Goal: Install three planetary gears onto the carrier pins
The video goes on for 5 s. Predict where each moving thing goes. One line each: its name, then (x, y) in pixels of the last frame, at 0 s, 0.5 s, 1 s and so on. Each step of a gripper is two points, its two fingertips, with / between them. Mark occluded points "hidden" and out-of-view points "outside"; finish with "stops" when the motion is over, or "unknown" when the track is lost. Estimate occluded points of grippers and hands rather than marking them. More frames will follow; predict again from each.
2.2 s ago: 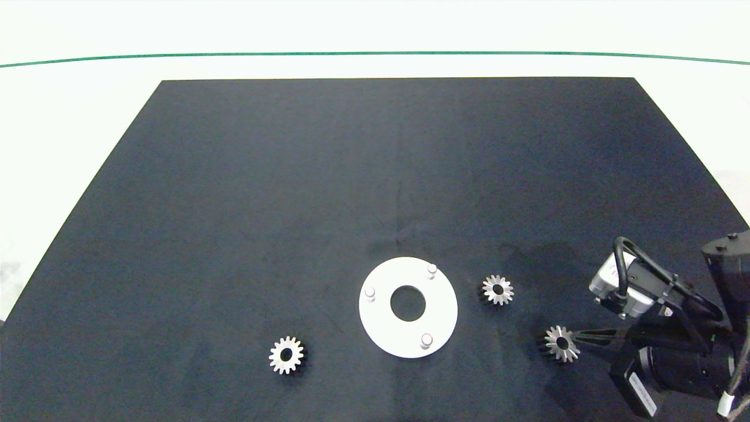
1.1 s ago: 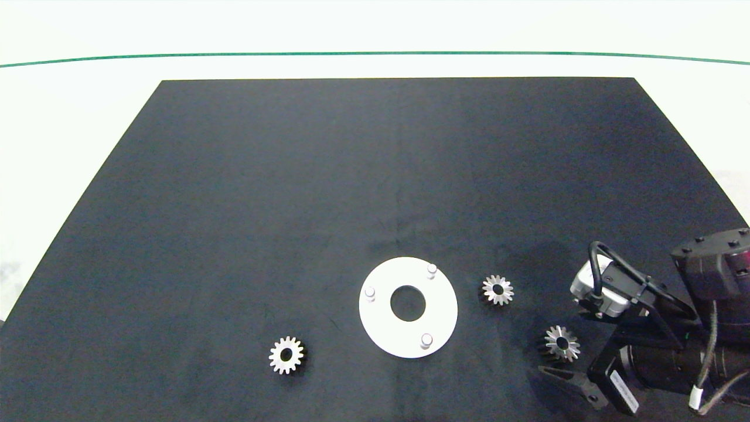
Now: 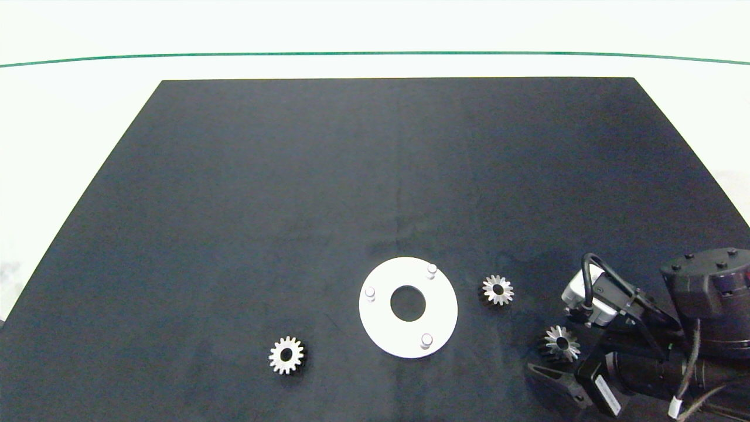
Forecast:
small silver gear: (560, 343) (560, 343) (560, 343) (560, 342) (560, 342) (560, 343) (560, 343) (567, 344) (567, 343) (545, 338) (515, 341)
right gripper: (527, 366)/(562, 309) (530, 362)/(561, 317) (534, 358)/(558, 324) (538, 354)/(556, 327) (539, 353)/(554, 328) (539, 354)/(554, 328) (539, 354)/(554, 328) (545, 355)/(560, 328) (545, 355)/(561, 325) (524, 351)/(543, 316) (494, 354)/(513, 319)

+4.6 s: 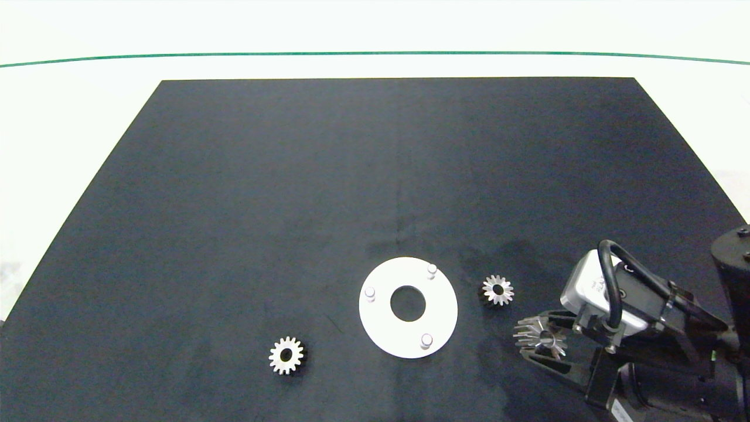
small silver gear: (540, 338) (508, 341) (477, 345) (450, 348) (441, 345) (433, 342) (427, 341) stops
right gripper: (520, 351)/(539, 314) (488, 355)/(506, 320) (455, 359)/(474, 326) (428, 362)/(446, 330) (422, 360)/(439, 328) (415, 357)/(431, 327) (412, 356)/(426, 325) (411, 357)/(425, 325) (407, 365)/(428, 318) (447, 332)/(480, 272) (514, 328)/(562, 271)

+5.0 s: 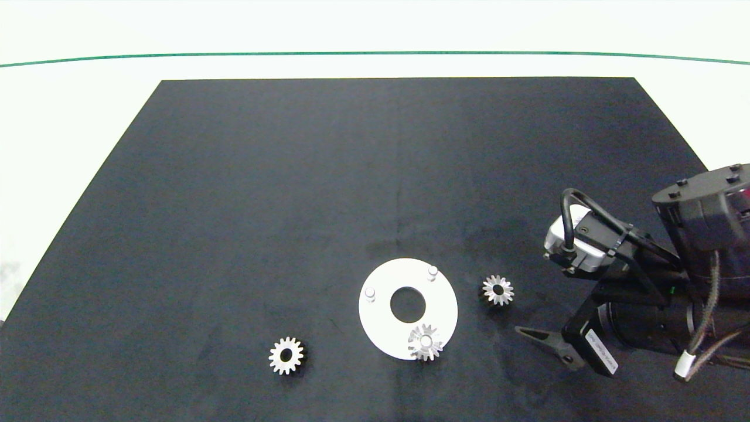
right gripper: (514, 328)/(562, 271) (489, 320)/(532, 269) (471, 322)/(512, 273) (461, 318)/(500, 272) (464, 313)/(497, 273) (468, 308)/(495, 274) (472, 303)/(492, 276) stops

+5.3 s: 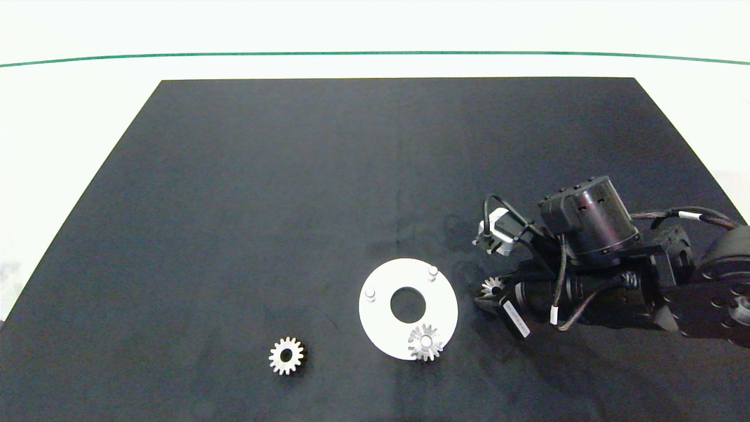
small silver gear: (495, 291) (496, 280) (469, 269) (447, 265) (438, 267) (436, 266) (437, 264) (434, 265) (434, 267) stops
right gripper: (473, 299)/(491, 278) (475, 288)/(492, 266) (448, 279)/(467, 254) (428, 276)/(446, 251) (420, 277)/(438, 253) (419, 275)/(437, 252) (419, 272)/(438, 250) (417, 273)/(435, 251) (416, 275)/(435, 253) (412, 282)/(445, 246) (457, 274)/(507, 224)

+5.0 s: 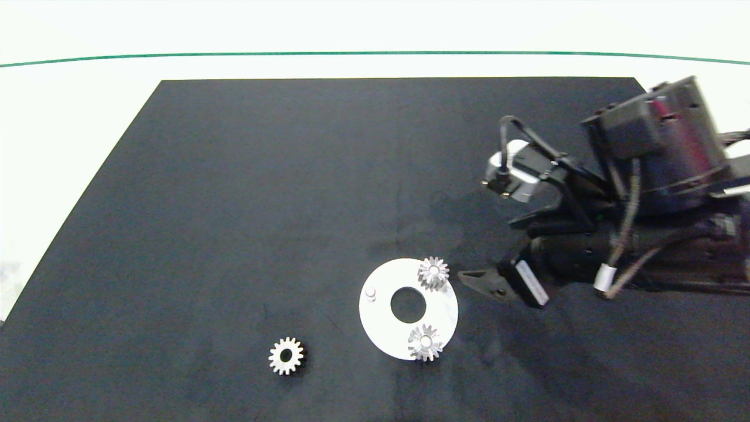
right gripper: (457, 274)/(507, 224) (628, 320)/(686, 259) (700, 354)/(749, 294) (700, 357)/(749, 297) (697, 358)/(749, 298) (693, 358)/(749, 298) (694, 360)/(749, 300) (699, 360)/(749, 300) stops
left gripper: outside (47, 377)/(104, 419) (146, 340)/(202, 412) (184, 345)/(235, 417) (221, 329)/(267, 404) (238, 336)/(284, 410) (252, 332)/(298, 402) (262, 332)/(307, 399) (273, 331)/(317, 395) (276, 332)/(318, 390) (279, 333)/(318, 385)

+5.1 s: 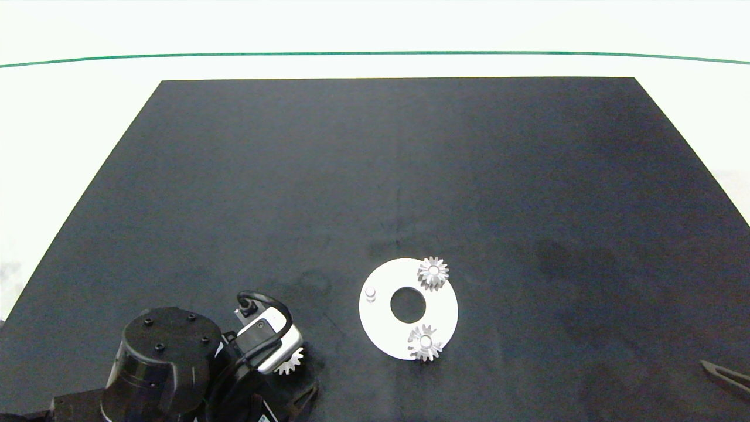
small silver gear: (287, 355) (287, 356) (289, 358) (290, 359) (291, 359) (293, 357) (295, 351) (298, 346) (318, 336) (334, 303) (355, 309)
right gripper: (701, 361)/(749, 301) (702, 361)/(749, 301) (701, 362)/(749, 302) (701, 362)/(749, 302) (701, 362)/(749, 302) (702, 363)/(749, 303) (705, 364)/(749, 304) (708, 365)/(749, 305) (731, 362)/(749, 302) (743, 360)/(749, 300) outside
left gripper: (279, 333)/(318, 384) (283, 339)/(316, 379) (287, 343)/(312, 373) (288, 344)/(312, 373) (288, 344)/(313, 374) (290, 341)/(314, 370) (292, 335)/(316, 364) (294, 329)/(319, 358) (314, 320)/(337, 349) (328, 287)/(352, 319) (352, 294)/(374, 325)

